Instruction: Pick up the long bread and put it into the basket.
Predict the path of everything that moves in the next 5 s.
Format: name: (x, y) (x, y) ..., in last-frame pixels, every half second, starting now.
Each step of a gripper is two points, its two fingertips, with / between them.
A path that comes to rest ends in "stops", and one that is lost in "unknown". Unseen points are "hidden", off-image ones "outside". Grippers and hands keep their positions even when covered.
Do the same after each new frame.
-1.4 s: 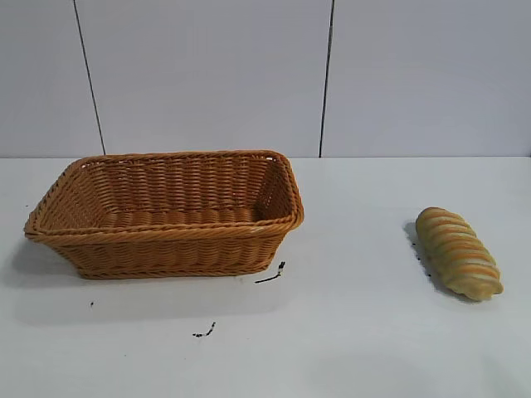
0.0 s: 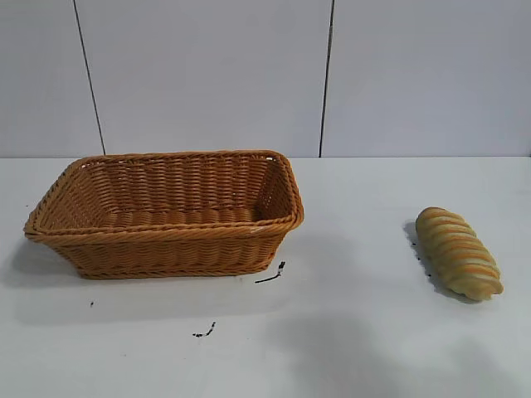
long striped bread: (458, 253) (458, 253) (458, 253) (460, 253) (464, 244) (471, 163) (440, 80) (268, 88) (178, 149) (161, 191) (155, 218)
black robot gripper: outside (476, 163)/(529, 162) (447, 214)/(513, 212) (428, 256)/(493, 251) (443, 247)/(482, 238) (453, 166)/(486, 157) (422, 85)/(455, 73) (256, 97)/(278, 81) (178, 165)/(189, 152) (164, 211)/(174, 195) (153, 214)/(169, 197)

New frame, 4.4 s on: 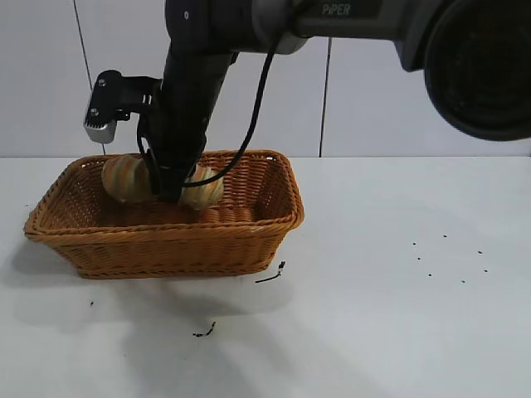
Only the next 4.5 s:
long striped bread: (163, 182) (155, 216) (156, 221) stops
black robot gripper: (168, 203)/(176, 188) (153, 230)/(169, 211) (153, 163)/(170, 149) (258, 129)/(295, 120) (363, 95)/(419, 91) (417, 86)/(481, 84) (426, 76)/(492, 75) outside outside outside

